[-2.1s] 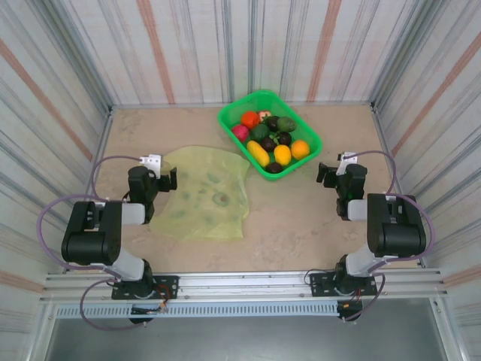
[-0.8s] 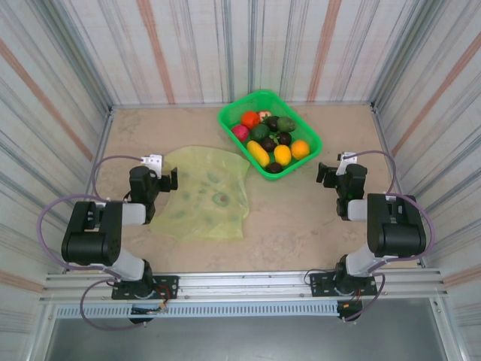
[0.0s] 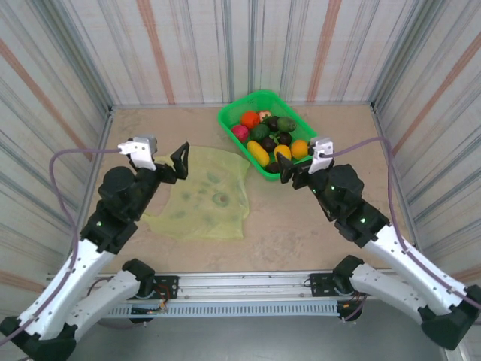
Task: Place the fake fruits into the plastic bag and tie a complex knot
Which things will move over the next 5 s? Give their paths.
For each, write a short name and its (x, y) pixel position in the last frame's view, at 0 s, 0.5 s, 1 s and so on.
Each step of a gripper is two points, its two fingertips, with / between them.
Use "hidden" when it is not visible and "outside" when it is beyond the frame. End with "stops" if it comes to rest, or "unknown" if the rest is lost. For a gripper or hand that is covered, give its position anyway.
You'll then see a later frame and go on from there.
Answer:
green plastic basket: (269, 134) (269, 134) (269, 134) (273, 139) (299, 162) (300, 162) stops
translucent yellow plastic bag: (204, 194) (204, 194) (204, 194) (204, 194) (204, 194) (204, 194) (211, 183) (215, 176) (214, 176) (213, 175) (217, 172)
long yellow mango: (258, 153) (258, 153) (258, 153) (262, 158) (281, 180) stops
dark purple round fruit: (268, 144) (268, 144) (268, 144) (272, 148) (296, 174) hidden hidden hidden hidden (298, 174) (298, 174)
yellow lemon: (282, 155) (282, 155) (282, 155) (287, 160) (307, 190) (307, 192) hidden hidden hidden (310, 191) (310, 191)
robot's left gripper: (158, 141)/(187, 145) (157, 187)/(184, 184) (162, 190)/(189, 190) (167, 185)/(194, 187) (166, 187)/(193, 189) (144, 188)/(173, 189) (142, 188)/(171, 190) (128, 185)/(160, 184) (120, 186)/(152, 183) (122, 185)/(154, 182) (130, 175)/(163, 176)
robot's right gripper: (279, 154)/(308, 145) (276, 177)/(300, 173) (294, 158)/(300, 158) (309, 158)/(309, 158) (336, 187)/(337, 187) (249, 181)/(263, 178) (242, 167)/(249, 164) (217, 161)/(232, 155) (183, 184)/(200, 176) (196, 186)/(196, 186) (204, 154)/(204, 154)

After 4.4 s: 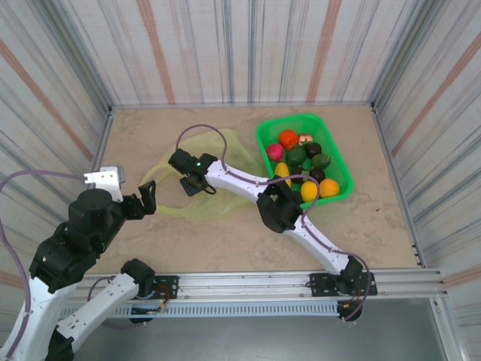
green plastic basket: (304, 160) (304, 160) (304, 160) (304, 160) (304, 160) (304, 160) (304, 160) (312, 160) (325, 161) (338, 161) (343, 161)
translucent yellow plastic bag: (213, 176) (216, 173) (220, 170) (225, 172) (232, 177) (231, 180) (230, 181) (222, 186) (209, 193) (196, 201) (196, 203)
long yellow mango: (283, 177) (283, 177) (283, 177) (283, 177) (283, 177) (283, 177) (283, 177) (289, 176) (300, 176) (311, 175) (316, 174)
dark purple round fruit: (298, 174) (298, 174) (298, 174) (298, 174) (298, 174) (298, 174) (298, 174) (304, 174) (315, 174) (326, 174) (331, 174)
yellow lemon: (310, 191) (310, 191) (310, 191) (310, 191) (310, 191) (310, 191) (310, 191) (316, 191) (325, 191) (335, 192) hidden
robot's left gripper: (122, 185)/(154, 183) (127, 179)/(159, 179) (136, 152)/(170, 158) (171, 146)/(193, 154) (191, 159)/(196, 162) (186, 161)/(198, 167) (192, 167)/(192, 167) (175, 164)/(175, 164) (137, 158)/(137, 158) (141, 155)/(141, 155) (149, 150)/(149, 150)
robot's right gripper: (196, 186)/(197, 186) (198, 165)/(198, 165) (225, 156)/(225, 156) (235, 166)/(235, 166) (240, 165)/(240, 165) (239, 167)/(239, 167) (237, 168)/(237, 168) (239, 154)/(252, 147) (265, 170)/(280, 168) (281, 165)/(290, 166) (301, 156)/(316, 161)

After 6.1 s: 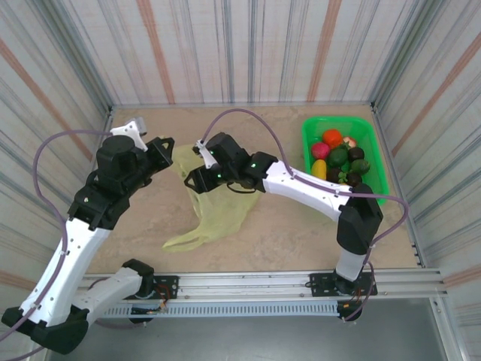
translucent yellow plastic bag: (215, 199) (224, 168) (233, 138) (232, 155) (234, 173) (238, 182) (237, 183) (235, 187) (233, 188) (230, 190) (227, 191)
long yellow mango: (319, 174) (319, 174) (319, 174) (319, 174) (319, 174) (319, 174) (319, 174) (319, 173) (296, 171) (248, 191) (225, 205)
robot's left gripper: (172, 141)/(172, 141) (184, 159)/(184, 159) (212, 186)/(212, 186) (213, 191)/(213, 191) (219, 187)/(219, 187) (219, 180)/(219, 180) (218, 177)/(218, 177) (214, 177)/(214, 177) (208, 174)/(208, 174) (207, 175)/(207, 175) (212, 180)/(212, 180)
robot's right gripper: (187, 183)/(202, 175) (239, 150)/(239, 150) (237, 141)/(237, 141) (238, 144)/(239, 144) (234, 165)/(250, 160) (280, 149)/(297, 149) (313, 167)/(328, 171) (311, 173)/(325, 177) (312, 150)/(323, 153) (230, 208)/(237, 204) (217, 208)/(223, 206)

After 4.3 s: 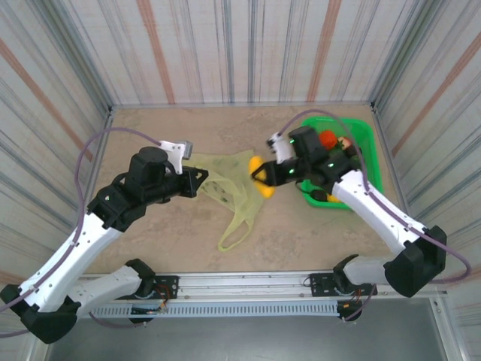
translucent yellow plastic bag: (231, 189) (228, 191) (222, 187) (212, 172) (218, 168) (224, 170) (230, 171) (232, 172) (233, 172) (233, 172) (229, 174)
long yellow mango: (261, 177) (228, 213) (225, 195) (235, 181) (240, 171) (237, 167) (234, 163) (231, 161) (231, 161) (231, 161) hidden
dark purple round fruit: hidden (333, 177) (333, 177) (333, 177) (333, 177) (333, 177) (333, 177) (333, 176) (332, 169) (332, 161) hidden
robot's left gripper: (207, 174)/(207, 174) (210, 177)/(210, 177) (209, 185)/(209, 185) (215, 194)/(215, 194) (213, 192)/(213, 192) (215, 189)/(215, 189) (213, 186)/(213, 186) (214, 181)/(214, 181) stops
robot's right gripper: (253, 177)/(262, 174) (221, 216)/(227, 213) (214, 199)/(220, 199) (237, 174)/(245, 179) (240, 151)/(257, 164) (238, 161)/(250, 165) (291, 145)/(306, 152) (322, 166)/(342, 174) (325, 170)/(342, 175) (328, 157)/(341, 161) (276, 159)/(289, 159)

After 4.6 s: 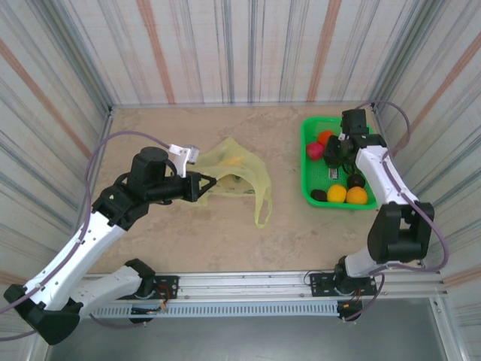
translucent yellow plastic bag: (233, 172) (228, 175) (224, 177) (220, 179) (222, 176) (223, 174) stops
long yellow mango: (231, 161) hidden hidden hidden hidden hidden (219, 159) stops
dark purple round fruit: (331, 159) hidden hidden hidden hidden hidden (231, 180) stops
yellow lemon: (337, 193) hidden hidden hidden hidden hidden (337, 193) (337, 193) (337, 193) (334, 193) (333, 179)
robot's left gripper: (215, 182)/(215, 182) (213, 181)/(213, 181) (209, 183)/(209, 183) (211, 186)/(211, 186) (203, 183)/(203, 183) (209, 183)/(209, 183) (212, 183)/(212, 183) (215, 181)/(215, 181) stops
robot's right gripper: (326, 150)/(340, 154) (261, 170)/(273, 168) (228, 189)/(241, 184) (202, 163)/(220, 162) (209, 165)/(227, 165) (214, 176)/(225, 174) (282, 147)/(296, 150) (323, 167)/(340, 174) (327, 184)/(347, 193) (325, 189)/(341, 198) (329, 174)/(343, 183)

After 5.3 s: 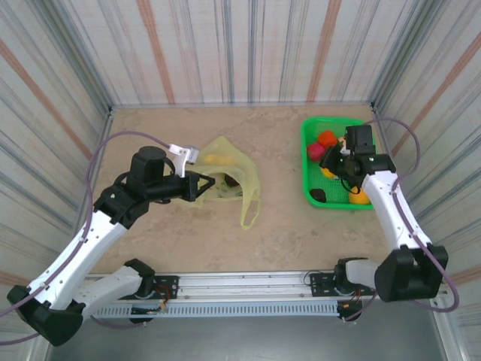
translucent yellow plastic bag: (223, 171) (220, 172) (217, 173) (214, 172) (212, 171) (217, 170) stops
yellow lemon: (329, 168) (280, 178) (230, 187) (220, 182) (213, 176) stops
robot's left gripper: (214, 182)/(214, 182) (207, 184)/(207, 184) (205, 187)/(205, 187) (202, 189)/(202, 189) (196, 186)/(196, 186) (197, 187)/(197, 187) (198, 186)/(198, 186) (199, 186)/(199, 186) stops
robot's right gripper: (321, 159)/(335, 167) (246, 189)/(258, 185) (217, 188)/(230, 184) (207, 170)/(227, 172) (216, 176)/(233, 177) (216, 175)/(228, 174) (303, 145)/(316, 152) (330, 153)/(346, 160) (330, 151)/(346, 157) (326, 160)/(343, 166) (329, 157)/(343, 162)

